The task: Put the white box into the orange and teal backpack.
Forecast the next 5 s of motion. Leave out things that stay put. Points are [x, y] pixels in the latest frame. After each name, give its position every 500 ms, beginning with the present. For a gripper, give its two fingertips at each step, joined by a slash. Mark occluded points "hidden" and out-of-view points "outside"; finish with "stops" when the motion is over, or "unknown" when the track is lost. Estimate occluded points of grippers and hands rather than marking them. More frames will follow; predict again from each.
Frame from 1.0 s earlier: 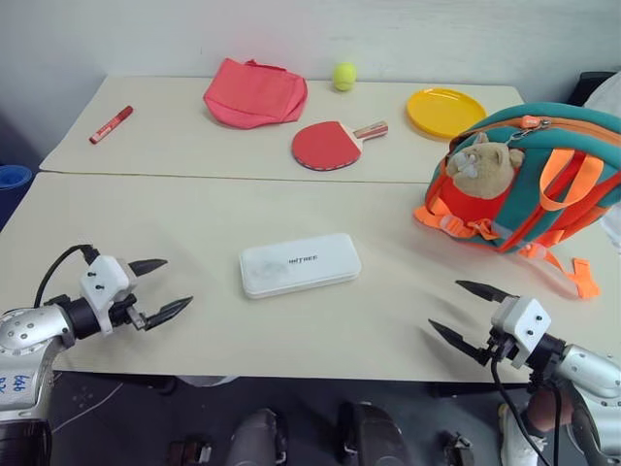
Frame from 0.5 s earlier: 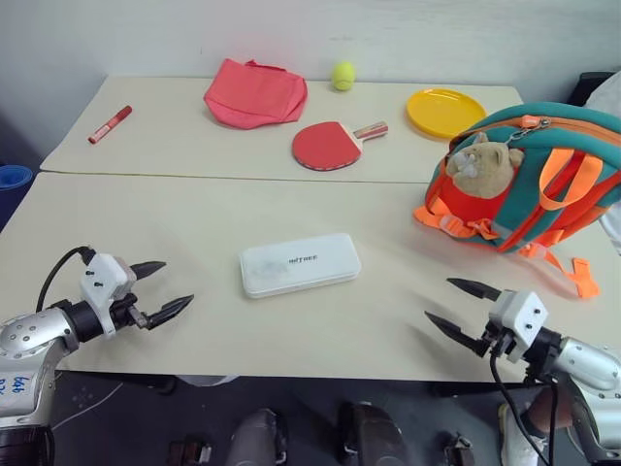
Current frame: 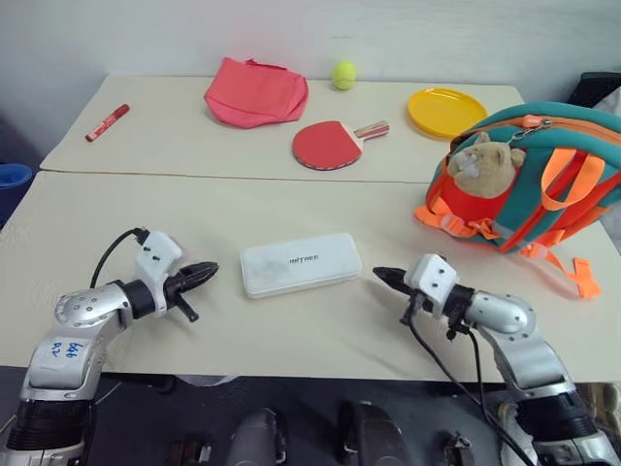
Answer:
white box: [301, 265] [309, 277] [320, 291] [334, 301] [339, 302] [342, 303] [333, 294] [321, 290] [308, 275] [298, 251] [234, 179]
orange and teal backpack: [529, 180] [529, 180] [529, 180] [532, 181] [537, 183] [540, 187] [540, 187] [538, 185] [529, 181] [532, 181] [472, 196]
beige plush keychain: [483, 169] [483, 169] [483, 169] [486, 170] [493, 172] [497, 176] [497, 176] [494, 174] [483, 170] [475, 155] [389, 172]
left gripper: [218, 268]/[216, 263] [241, 279]/[239, 275] [259, 288]/[257, 283] [257, 321]/[247, 309] [268, 294]/[260, 297] [303, 291]/[293, 296] [323, 288]/[316, 292] [303, 296]/[298, 294] [281, 290]/[280, 274] [275, 269]/[275, 253] [217, 203]/[213, 191]
right gripper: [373, 271]/[375, 268] [378, 281]/[380, 278] [383, 307]/[384, 303] [409, 320]/[412, 317] [425, 318]/[427, 315] [406, 307]/[408, 303] [400, 304]/[402, 301] [434, 308]/[445, 302] [530, 277]/[581, 259] [474, 209]/[519, 189] [365, 232]/[412, 212]

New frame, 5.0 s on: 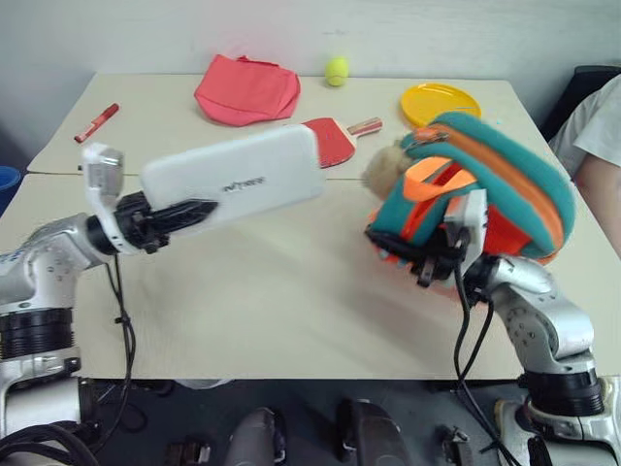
white box: [234, 179] [231, 169] [270, 189] [314, 205] [393, 226] [412, 238] hidden hidden hidden hidden hidden
orange and teal backpack: [472, 196] [428, 239] [424, 246] [430, 241] [439, 238] [427, 238] [429, 233] [426, 233] [422, 230] stops
beige plush keychain: [389, 172] [369, 245] [376, 273] [383, 269] [382, 264] [357, 266] [358, 249] [345, 240] [316, 229] [292, 237] [290, 246]
left gripper: [217, 203]/[213, 191] [216, 200]/[212, 188] [246, 220]/[242, 204] [291, 228]/[289, 209] [363, 242]/[372, 211] [355, 259]/[376, 207] [349, 275]/[360, 210] [340, 262]/[345, 215] [311, 246]/[309, 209] [285, 255]/[276, 220] [241, 282]/[228, 245]
right gripper: [365, 232]/[412, 212] [397, 296]/[425, 266] [405, 297]/[428, 270] [412, 292]/[435, 267] [415, 285]/[439, 261] [393, 282]/[418, 257] [388, 277]/[413, 253] [386, 276]/[412, 252] [387, 285]/[416, 262] [393, 298]/[426, 277] [409, 318]/[446, 282]

